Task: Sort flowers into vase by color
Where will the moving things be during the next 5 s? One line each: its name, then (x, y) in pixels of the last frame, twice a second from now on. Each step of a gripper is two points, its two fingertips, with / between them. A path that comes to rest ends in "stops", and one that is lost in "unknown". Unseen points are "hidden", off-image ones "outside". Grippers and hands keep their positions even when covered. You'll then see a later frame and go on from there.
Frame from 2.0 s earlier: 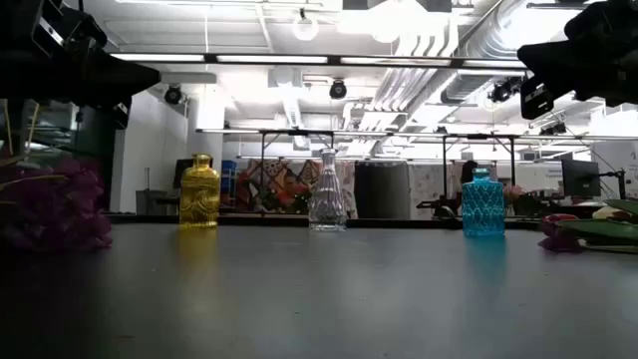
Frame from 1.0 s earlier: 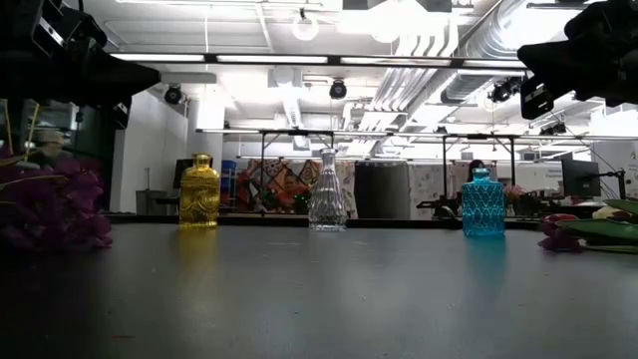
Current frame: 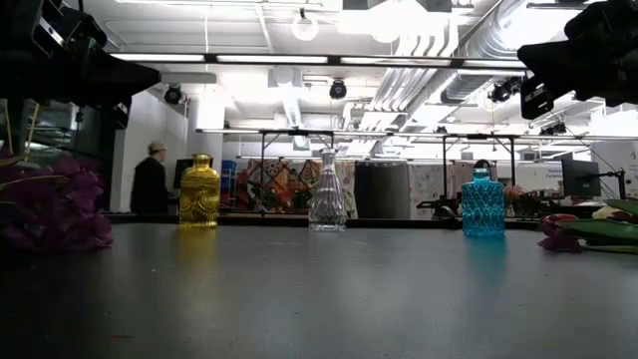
left gripper: (159, 74)/(159, 80) (159, 71)/(159, 77) (158, 55)/(159, 62) (182, 41)/(185, 51) (194, 46)/(173, 84) (132, 45)/(60, 120) outside outside outside outside outside

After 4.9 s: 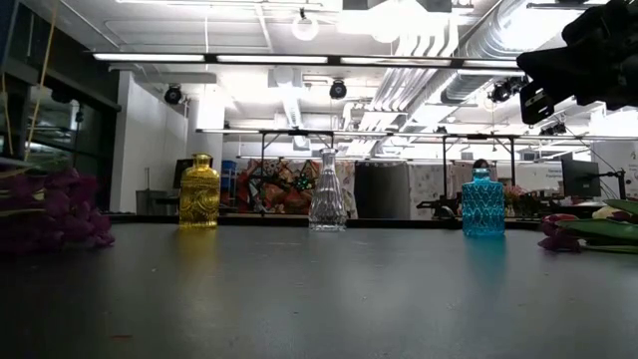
purple flower bunch: (49, 203) (49, 203) (50, 204) (158, 57) (175, 32) (180, 51) (281, 54) (279, 44) (229, 46) (207, 60) (207, 80)
purple flower bunch: (59, 222) (59, 222) (60, 222) (73, 218) (76, 214) stops
left gripper: outside outside outside outside outside (184, 66)/(180, 72) (252, 80)/(247, 87) (269, 69)/(267, 75) (231, 62)/(229, 68) (210, 75)/(208, 81) (207, 99)/(205, 105)

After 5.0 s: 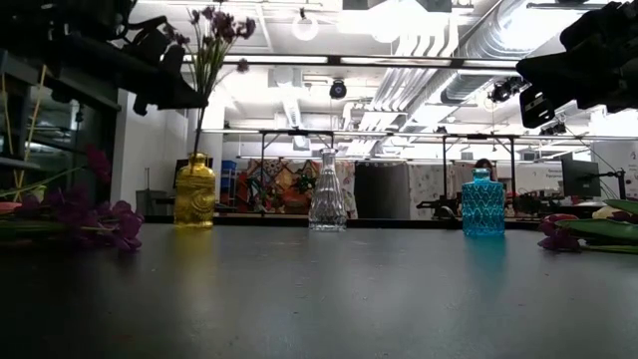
purple flower bunch: (207, 80) (212, 92) (216, 105) (218, 113) stops
purple flower bunch: (76, 213) (76, 213) (76, 213) (76, 213) (76, 213) (76, 213) (76, 213) (76, 213) (76, 213) (76, 213) (121, 136)
left gripper: (207, 99)/(205, 105) (202, 72)/(202, 83) (197, 46)/(198, 62) (184, 40)/(178, 60) (159, 66)/(134, 87) outside outside outside outside outside (78, 122)/(68, 130)

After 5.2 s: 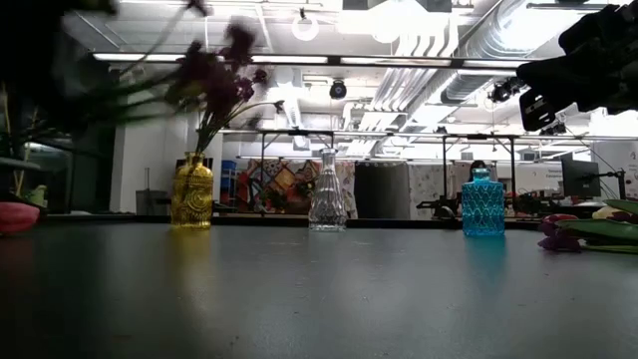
purple flower bunch: (150, 85) (142, 42) (138, 38) (182, 41) (184, 49) (186, 55) (193, 65) (198, 78) (197, 84) (192, 95) (186, 98)
left gripper: (78, 122)/(68, 130) outside (157, 21)/(155, 27) (193, 16)/(193, 22) (191, 28)/(190, 34) (195, 47)/(194, 53) (199, 64)/(199, 70) (201, 85)/(200, 91) (202, 90)/(200, 97) (199, 87)/(195, 104) (181, 75)/(174, 99)

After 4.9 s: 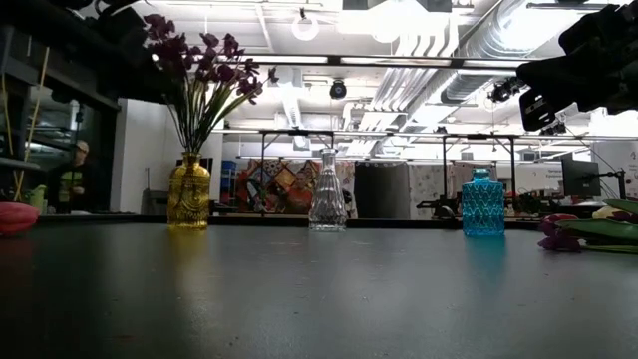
left gripper: (185, 78)/(178, 103) (163, 63)/(154, 83) (153, 32)/(148, 42) outside outside (179, 0)/(180, 4) (189, 0)/(190, 1) (204, 0)/(205, 0) (216, 4)/(216, 11) (217, 12)/(217, 20) (213, 11)/(217, 25)
right gripper: (516, 68)/(516, 75) (516, 68)/(516, 75) (516, 68)/(516, 75) (516, 68)/(516, 75) (516, 68)/(516, 75) (516, 68)/(516, 75) (516, 67)/(516, 74) (540, 13)/(540, 15) (563, 75)/(561, 81) (636, 173)/(636, 174) (636, 184)/(636, 185)

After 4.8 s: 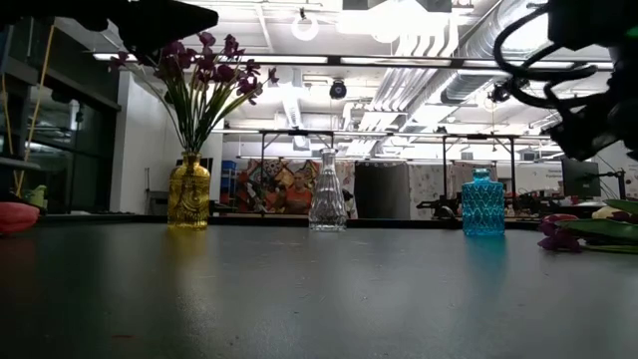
pink tulip: (586, 224) (583, 224) (579, 223) (579, 223) (580, 223) (530, 180) (486, 110) (441, 80) (371, 48) (331, 52) (335, 52)
yellow tulip: (616, 214) (613, 215) (609, 215) (609, 215) (609, 215) (577, 219) (556, 221) stops
purple flower bunch: (582, 237) (577, 237) (571, 236) (571, 236) (572, 236) (556, 236) (544, 236) stops
left gripper: (217, 14)/(217, 23) (205, 7)/(216, 29) (193, 1)/(215, 35) (197, 4)/(216, 37) stops
right gripper: (636, 184)/(636, 184) (636, 184)/(636, 187) (636, 184)/(636, 189) (636, 204)/(636, 205) (636, 214)/(636, 214) (596, 186)/(601, 186) (516, 123)/(526, 126) (445, 98)/(454, 106) (364, 54)/(365, 61) (326, 54)/(327, 61) (327, 54)/(329, 61)

